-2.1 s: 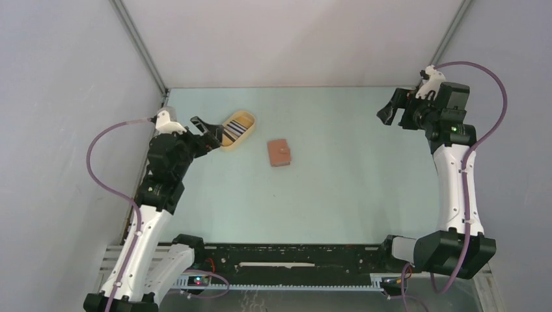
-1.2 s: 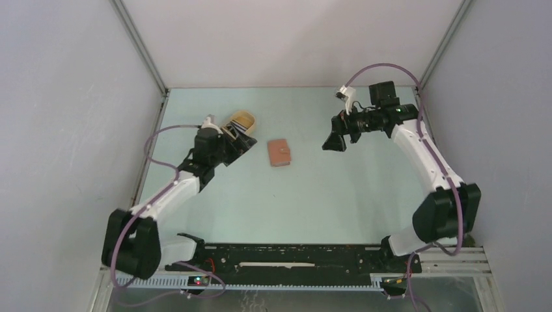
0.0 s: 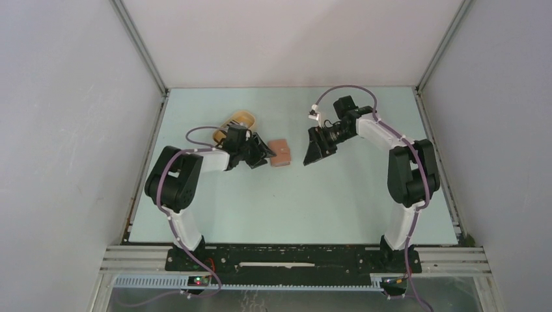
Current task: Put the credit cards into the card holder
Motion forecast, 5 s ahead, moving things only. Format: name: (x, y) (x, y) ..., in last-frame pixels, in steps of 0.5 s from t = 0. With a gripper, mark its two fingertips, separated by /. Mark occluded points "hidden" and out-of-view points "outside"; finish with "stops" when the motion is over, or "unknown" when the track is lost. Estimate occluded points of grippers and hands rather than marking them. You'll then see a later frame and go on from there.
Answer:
brown leather card holder: (279, 153) (279, 153) (279, 153) (283, 157) (293, 155) (302, 151) (303, 151) (303, 158) (310, 162) (315, 166) (312, 168)
robot's left gripper: (267, 161)/(275, 155) (270, 161)/(277, 155) (273, 161)/(279, 156) (272, 164)/(282, 156) (272, 159)/(279, 150) (287, 150)/(289, 144) (299, 148)/(300, 145) (299, 152)/(299, 152) (313, 152)/(313, 152) (311, 161)/(312, 160) (309, 163)/(310, 163)
robot's right gripper: (304, 163)/(312, 161) (291, 158)/(300, 160) (284, 156)/(290, 158) (291, 162)/(291, 162) (303, 158)/(303, 158) (313, 157)/(313, 157) (314, 158)/(314, 158) (325, 156)/(328, 152) (321, 158)/(328, 150) (315, 163)/(321, 157) (313, 167)/(317, 163)

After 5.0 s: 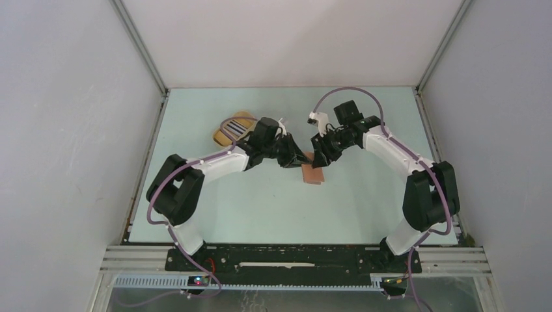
brown leather card holder: (312, 168) (311, 168) (311, 165) (313, 160) (313, 159) (314, 158) (315, 155) (319, 160) (323, 164) (312, 174) (312, 176)
robot's left gripper: (310, 163)/(310, 162) (308, 163)/(308, 162) (307, 159)/(308, 159) (309, 154)/(310, 154) (311, 153)/(312, 153) (312, 152)/(313, 152) (314, 148)/(314, 148) (311, 145)/(314, 145) (297, 150)/(304, 149) (266, 135)/(280, 136) (250, 141)/(265, 137)
robot's right gripper: (313, 167)/(317, 162) (313, 166)/(314, 164) (317, 161)/(318, 160) (330, 160)/(331, 160) (325, 162)/(332, 159) (329, 155)/(331, 154) (326, 157)/(326, 157) (329, 157)/(329, 157) (332, 162)/(332, 162) (317, 169)/(317, 169) (331, 174)/(331, 174)

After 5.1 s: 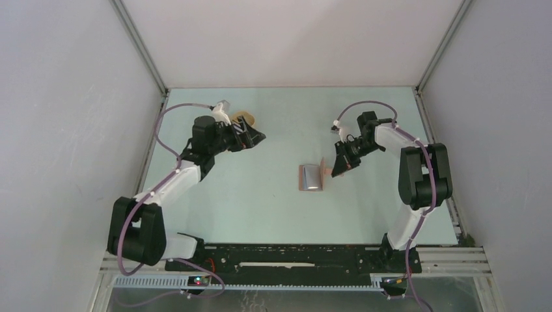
robot's left gripper: (248, 139)/(264, 136) (271, 150)/(282, 148) (286, 151)/(294, 150) (271, 139)/(284, 142) (261, 134)/(277, 134) (292, 165)/(301, 163) (299, 173)/(309, 170) (302, 179)/(311, 175) (303, 180)/(312, 176) (305, 179)/(312, 175) (307, 176)/(314, 172)
robot's right gripper: (334, 175)/(334, 175) (348, 178)/(355, 176) (345, 158)/(352, 154) (322, 175)/(322, 175) (331, 179)/(331, 178) (331, 179)/(331, 178) (330, 179)/(331, 178) (330, 179)/(331, 178) (327, 180)/(328, 179) stops

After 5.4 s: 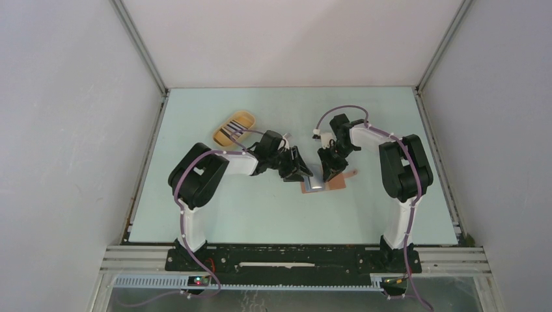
robot's left gripper: (304, 179)/(312, 175) (305, 180)/(313, 175) (313, 173)/(319, 168) (322, 174)/(327, 169) (335, 173)/(341, 169) (331, 178)/(336, 175) (314, 168)/(322, 164) (311, 179)/(320, 175) (313, 181)/(322, 177) (311, 181)/(320, 178) (316, 178)/(324, 175)
robot's right gripper: (325, 181)/(327, 180) (323, 182)/(325, 181) (321, 183)/(324, 182) (333, 172)/(338, 171) (344, 164)/(348, 164) (343, 163)/(343, 163) (333, 178)/(333, 178) stops

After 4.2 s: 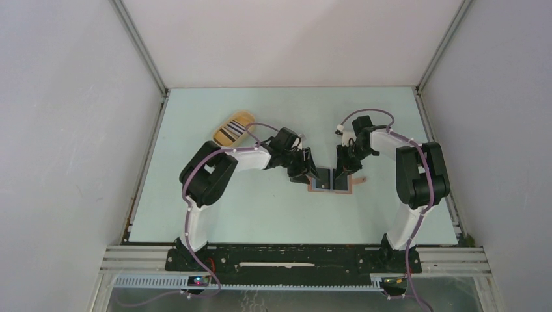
robot's left gripper: (310, 182)/(320, 178) (314, 180)/(323, 177) (316, 179)/(324, 176) (316, 181)/(325, 177) (316, 182)/(325, 179) (314, 183)/(324, 180) (322, 179)/(331, 175) (332, 174)/(340, 171) (327, 178)/(333, 175) (304, 171)/(311, 168) (255, 126)/(270, 124)
robot's right gripper: (336, 178)/(336, 178) (336, 178)/(336, 178) (336, 178)/(336, 178) (336, 178)/(336, 178) (336, 178)/(336, 178) (336, 178)/(336, 178) (336, 175)/(337, 175) (346, 165)/(349, 166) (338, 171)/(339, 171) (321, 181)/(321, 181) (333, 155)/(337, 154)

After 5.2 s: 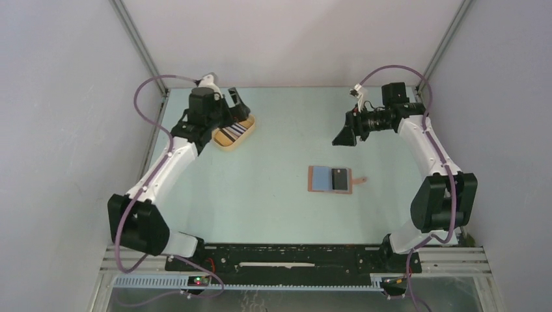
oval tan tray with cards: (235, 130) (235, 130) (235, 130) (235, 130) (235, 131) (235, 142) (251, 174) (259, 181) stops
robot's left gripper: (226, 117)/(247, 110) (212, 129)/(229, 120) (237, 123)/(252, 124) (239, 128)/(250, 132) (245, 131)/(248, 132) (249, 141)/(249, 141) (266, 175)/(266, 175) (272, 176)/(280, 181) (229, 163)/(251, 164) (228, 185)/(245, 176) (232, 195)/(245, 186)
robot's right gripper: (332, 143)/(339, 136) (322, 154)/(327, 148) (323, 157)/(328, 152) (323, 159)/(328, 154) (323, 159)/(328, 154) (322, 159)/(327, 155) (319, 162)/(324, 159) (312, 164)/(317, 160) (290, 166)/(295, 160) (262, 179)/(269, 171) (259, 179)/(269, 171)

